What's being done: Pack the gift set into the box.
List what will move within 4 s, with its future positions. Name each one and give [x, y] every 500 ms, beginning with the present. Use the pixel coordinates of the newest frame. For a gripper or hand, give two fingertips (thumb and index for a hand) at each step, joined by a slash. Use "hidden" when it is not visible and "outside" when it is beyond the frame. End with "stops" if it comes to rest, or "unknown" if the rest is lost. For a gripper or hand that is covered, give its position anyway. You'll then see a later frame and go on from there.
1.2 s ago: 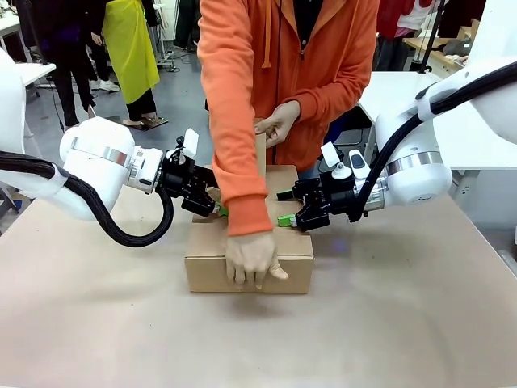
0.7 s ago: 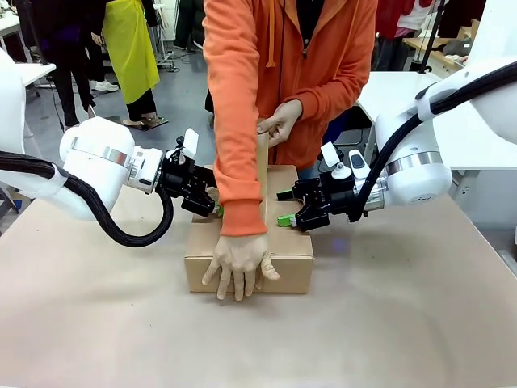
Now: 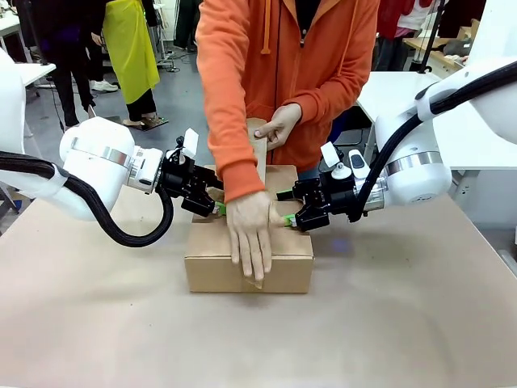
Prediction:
brown packing tape strip: [254, 205] [253, 209] [253, 215] [252, 221] [252, 225] stops
human hand on the left: [285, 223]/[267, 271] [279, 181]/[264, 222] [275, 160]/[262, 198] [273, 155]/[261, 189] [269, 147]/[260, 176] outside outside [194, 174]/[190, 182] [197, 177]/[193, 184]
human hand on the right: [255, 134]/[263, 143] [258, 140]/[265, 149] [255, 134]/[260, 147] [258, 145]/[261, 157] [269, 159]/[273, 169] [292, 173]/[298, 180] [305, 179]/[312, 186] [305, 176]/[311, 184] [301, 176]/[306, 184]
robot's left gripper: [231, 212]/[232, 189] [231, 212]/[232, 189] [231, 213]/[232, 189] [231, 213]/[232, 189] [231, 212]/[232, 189] [231, 212]/[232, 189] [231, 212]/[232, 189] [231, 211]/[232, 188] [151, 176]/[149, 149]
robot's right gripper: [278, 200]/[279, 221] [278, 200]/[279, 222] [278, 200]/[279, 222] [278, 200]/[279, 222] [278, 200]/[279, 222] [278, 200]/[278, 222] [278, 200]/[278, 222] [277, 199]/[278, 221] [347, 161]/[352, 184]

